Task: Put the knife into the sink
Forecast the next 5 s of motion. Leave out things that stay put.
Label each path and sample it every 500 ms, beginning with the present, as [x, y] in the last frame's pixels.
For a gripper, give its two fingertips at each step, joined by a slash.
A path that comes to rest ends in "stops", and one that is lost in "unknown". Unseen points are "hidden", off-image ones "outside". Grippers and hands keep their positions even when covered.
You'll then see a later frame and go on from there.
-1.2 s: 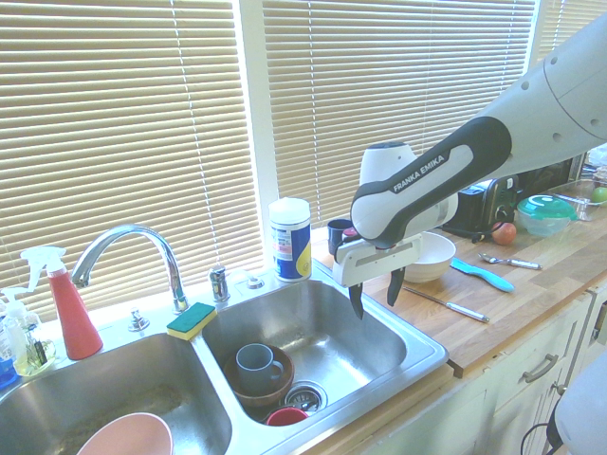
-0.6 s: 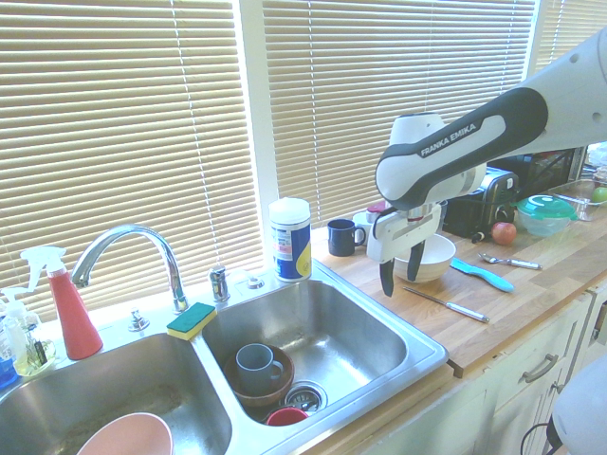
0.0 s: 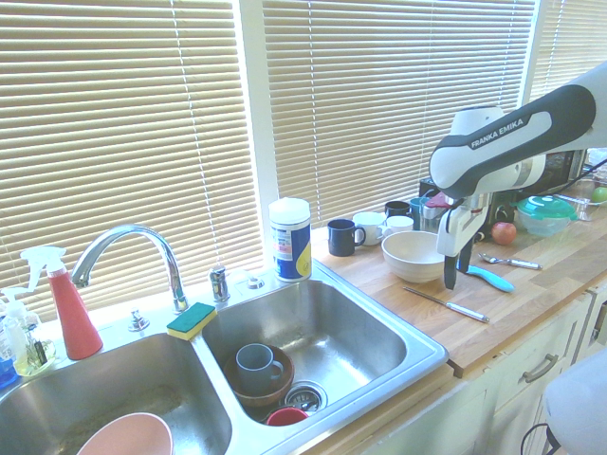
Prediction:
silver knife: [448, 304] [448, 304] [448, 304] [448, 304] [448, 304] [448, 303] [442, 299] [411, 293] [339, 308] [303, 329] [302, 344]
robot gripper: [450, 289]/[463, 273] [452, 301]/[466, 284] [455, 312]/[470, 295] [458, 321]/[472, 304] [460, 317]/[470, 305] [461, 314]/[468, 306] [457, 311]/[462, 304] [423, 305]/[429, 298] [345, 319]/[352, 315] [306, 340]/[313, 336] [303, 355]/[310, 351]

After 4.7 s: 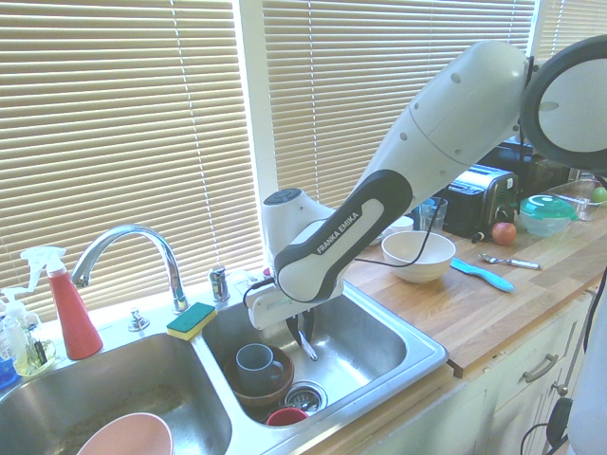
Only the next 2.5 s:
silver knife: [300, 335] [304, 353] [309, 375] [312, 385] [314, 389] [316, 391]
robot gripper: [302, 346]/[308, 342] [305, 363]/[312, 359] [311, 384]/[318, 380] [313, 396]/[321, 394] [313, 395]/[324, 393] [311, 391]/[326, 391]

